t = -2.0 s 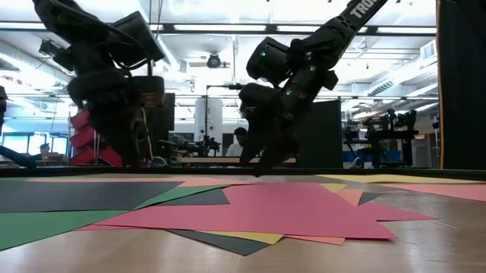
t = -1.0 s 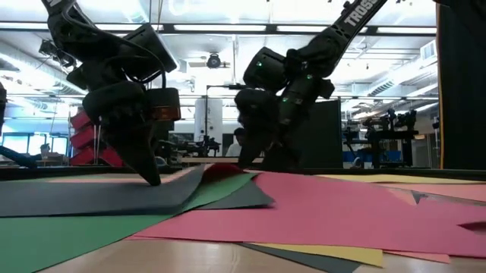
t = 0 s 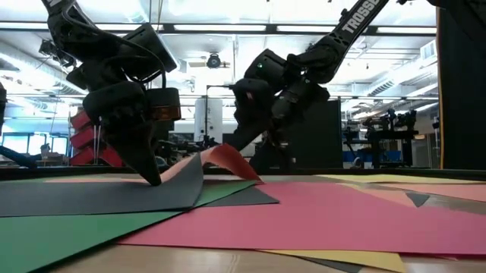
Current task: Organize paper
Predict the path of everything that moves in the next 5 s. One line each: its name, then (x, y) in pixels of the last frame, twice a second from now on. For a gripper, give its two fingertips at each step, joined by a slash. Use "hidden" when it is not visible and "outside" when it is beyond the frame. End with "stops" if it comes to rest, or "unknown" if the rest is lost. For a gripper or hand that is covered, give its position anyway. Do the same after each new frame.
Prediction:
orange paper sheet: (166, 174) (170, 165) (171, 170) (171, 174) (165, 175) (161, 174) (159, 172) (157, 174) (156, 176) (159, 168) (159, 164)
black paper sheet: (95, 196) (95, 196) (92, 197) (88, 197) (87, 197) (87, 192) (96, 176) (93, 182) (86, 193) (93, 142) (92, 150)
green paper sheet: (84, 223) (84, 223) (79, 223) (71, 221) (72, 216) (84, 219) (93, 222) stops
pink paper sheet: (308, 219) (308, 219) (301, 220) (291, 225) (286, 216) (300, 214) (316, 214) (319, 214) (319, 214) (319, 218) (319, 219)
robot's left gripper: (152, 195)/(152, 194) (153, 195)/(152, 194) (145, 199)/(144, 198) (145, 199)/(144, 198) (145, 198)/(144, 197) (145, 198)/(145, 197) (148, 198)/(147, 197) (148, 197)/(147, 196) (148, 197)/(147, 196) (147, 196)/(146, 194) (153, 172)/(151, 169)
robot's right gripper: (228, 154)/(240, 174) (214, 134)/(223, 158) (227, 144)/(237, 168) (250, 161)/(261, 183) (248, 178)/(253, 188) (247, 177)/(250, 177) (240, 160)/(244, 149) (230, 145)/(234, 133) (228, 150)/(230, 140) (229, 146)/(229, 146) (229, 147)/(229, 147)

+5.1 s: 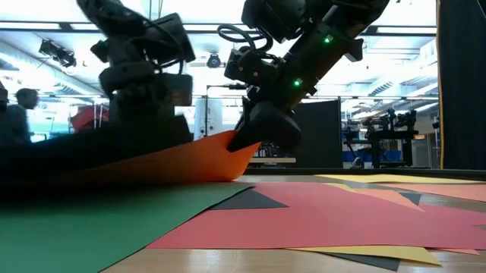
orange paper sheet: (159, 164) (159, 162) (159, 162) (161, 162) (169, 160) (176, 158) (184, 156) (193, 153) (200, 151) stops
black paper sheet: (91, 155) (91, 174) (91, 174) (91, 173) (90, 173) (88, 173) (88, 172) (89, 170) (90, 168) stops
robot's left gripper: (159, 164)/(158, 161) (202, 115)/(203, 110) (206, 113)/(209, 108) (205, 140)/(212, 132) (192, 160)/(200, 158) (196, 161)/(197, 161) (202, 157)/(202, 157) (219, 139)/(219, 139) (219, 138)/(219, 138) (227, 126)/(227, 126) (228, 124)/(228, 124)
robot's right gripper: (228, 148)/(228, 148) (229, 148)/(229, 148) (229, 148)/(229, 148) (228, 148)/(228, 148) (227, 147)/(227, 147) (227, 147)/(227, 147) (241, 117)/(241, 116) (272, 107)/(272, 104) (299, 99)/(303, 107) (292, 114)/(302, 135) (289, 99)/(301, 133)

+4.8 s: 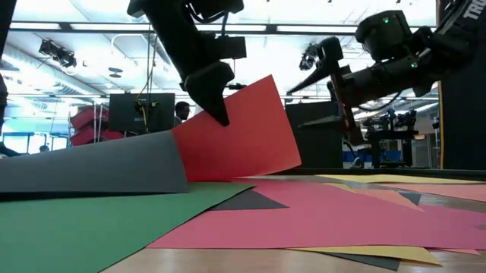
orange paper sheet: (201, 149) (210, 149) (221, 155) (217, 166) (220, 163) (232, 152) (240, 128) (247, 105) (255, 90) (257, 89) (273, 71)
black paper sheet: (91, 167) (91, 167) (88, 176) (84, 189) stops
robot's left gripper: (227, 125)/(227, 125) (242, 114)/(242, 114) (245, 110)/(245, 110) (247, 110)/(247, 110) (243, 101)/(244, 101) (225, 97)/(229, 91) (200, 126)/(205, 109) (194, 130)/(198, 108) (202, 115)/(203, 92) (211, 85)/(207, 62) (211, 85)/(207, 63)
robot's right gripper: (287, 95)/(297, 126) (288, 106)/(300, 137) (275, 119)/(278, 146) (274, 127)/(275, 137) (275, 130)/(275, 130) (275, 116)/(275, 116) (278, 82)/(278, 82) (283, 61)/(283, 61) (293, 31)/(293, 31) (291, 38)/(291, 38) (305, 36)/(305, 36)

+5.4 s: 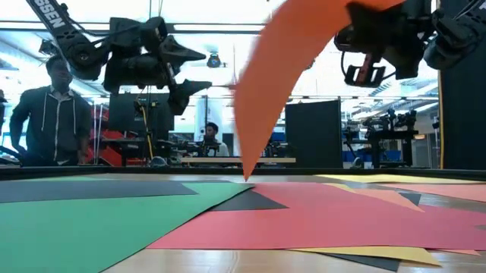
orange paper sheet: (289, 53) (353, 95) (380, 91) (377, 88) (379, 81) (374, 77) (374, 95) (372, 95) (357, 110) (334, 133) (357, 114)
robot's left gripper: (215, 82)/(209, 57) (257, 91)/(251, 66) (282, 76)/(266, 45) (285, 87)/(269, 56) (291, 83)/(275, 51) (308, 84)/(295, 59) (295, 76)/(295, 75) (293, 76)/(293, 76) (298, 84)/(298, 84) (307, 97)/(307, 97) (313, 81)/(313, 81)
robot's right gripper: (353, 0)/(353, 0) outside outside outside outside outside outside outside/(363, 6) (342, 28)/(336, 43) (330, 70)/(328, 80) (344, 53)/(343, 61)

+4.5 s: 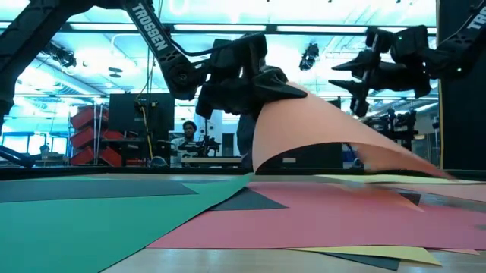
orange paper sheet: (334, 133) (357, 114) (383, 90) (409, 67) (437, 76) (477, 100) (459, 148) (456, 149) (452, 150) (453, 152) (456, 155)
green paper sheet: (95, 223) (95, 223) (95, 223) (95, 223) (95, 223) (95, 223) (95, 223) (85, 220) (74, 218) (79, 219) (81, 219)
pink paper sheet: (319, 218) (319, 218) (319, 218) (319, 218) (319, 218) (319, 218) (319, 218) (302, 221) (285, 223) (290, 223) (292, 220)
robot's left gripper: (307, 97)/(307, 97) (313, 81)/(313, 81) (329, 56)/(329, 56) (360, 33)/(360, 33) (421, 5)/(421, 5) outside outside outside outside outside outside
robot's right gripper: (330, 70)/(328, 80) (344, 53)/(343, 61) (369, 72)/(370, 76) (384, 63)/(386, 65) (381, 52)/(383, 54) (384, 50)/(385, 52) stops

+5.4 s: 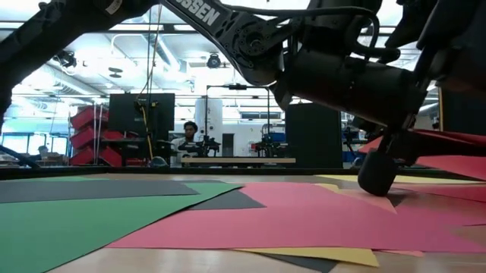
orange paper sheet: (456, 156) (459, 154) (456, 155) (456, 193) stops
robot's left gripper: outside (484, 146)/outside (444, 150)/(477, 126) (387, 151)/(420, 134) (408, 130)/(428, 124) (434, 150)/(434, 150) (451, 149)/(451, 149) (443, 150)/(443, 150) (442, 150)/(442, 150) (437, 158)/(437, 158) (469, 214)/(469, 214)
robot's right gripper: (385, 46)/(385, 48) (384, 46)/(385, 48) (384, 46)/(385, 48) (384, 46)/(385, 48) (382, 42)/(382, 44) (402, 28)/(402, 28) (428, 28)/(428, 28) (424, 22)/(424, 22) outside outside outside

